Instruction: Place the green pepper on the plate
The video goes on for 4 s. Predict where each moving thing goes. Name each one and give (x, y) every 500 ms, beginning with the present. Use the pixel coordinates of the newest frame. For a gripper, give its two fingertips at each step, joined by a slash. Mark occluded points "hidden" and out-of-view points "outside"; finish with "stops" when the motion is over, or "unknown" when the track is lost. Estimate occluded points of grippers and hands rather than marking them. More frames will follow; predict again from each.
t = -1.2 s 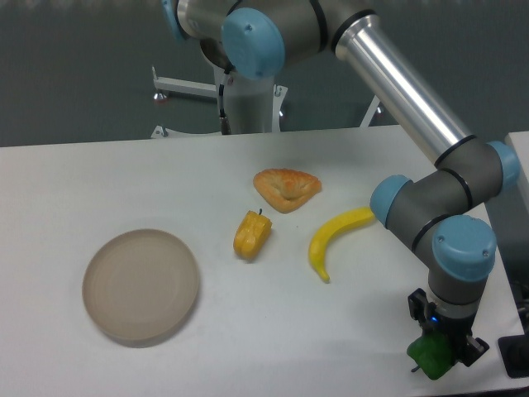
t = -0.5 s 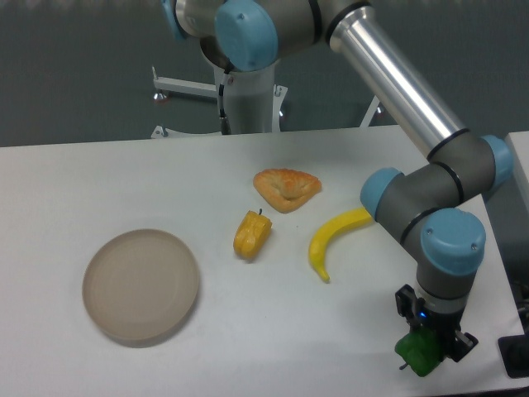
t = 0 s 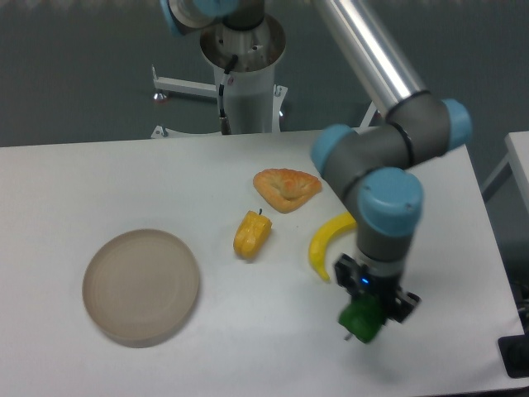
green bell pepper: (363, 318) (261, 289) (180, 286) (143, 286) (131, 283) (126, 282) stops
gripper: (381, 319)/(363, 307) (277, 280)/(259, 272) (186, 278)/(169, 271) (152, 289)/(138, 278) (148, 282)/(136, 271) (137, 283)/(125, 271) (134, 284)/(122, 272) (143, 291)/(117, 266) (168, 290)/(133, 262)

